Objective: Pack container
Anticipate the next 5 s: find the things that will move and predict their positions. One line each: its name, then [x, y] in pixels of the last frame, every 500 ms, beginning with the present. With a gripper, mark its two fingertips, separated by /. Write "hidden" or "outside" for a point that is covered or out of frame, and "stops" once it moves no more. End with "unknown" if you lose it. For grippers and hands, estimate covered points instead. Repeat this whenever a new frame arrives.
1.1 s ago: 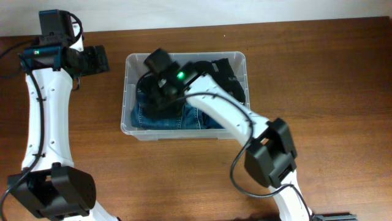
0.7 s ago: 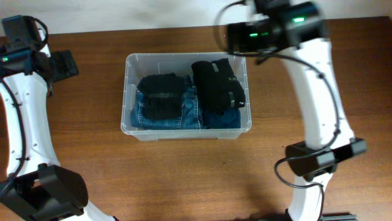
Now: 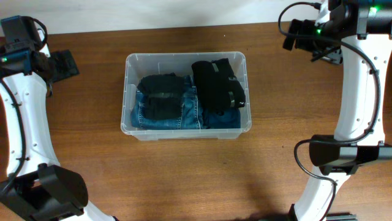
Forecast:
robot's left gripper: [37, 78]/[70, 67] [37, 78]/[71, 67] [37, 78]/[71, 67] [37, 78]/[71, 67] [37, 78]/[71, 67] [37, 78]/[71, 67] [46, 64]/[79, 53] [75, 118]/[108, 111] [91, 140]/[123, 136] [97, 144]/[128, 141] [96, 143]/[128, 141]
robot's right gripper: [285, 45]/[318, 55] [299, 33]/[342, 26] [275, 114]/[311, 102] [265, 134]/[296, 126] [268, 134]/[299, 128] stops

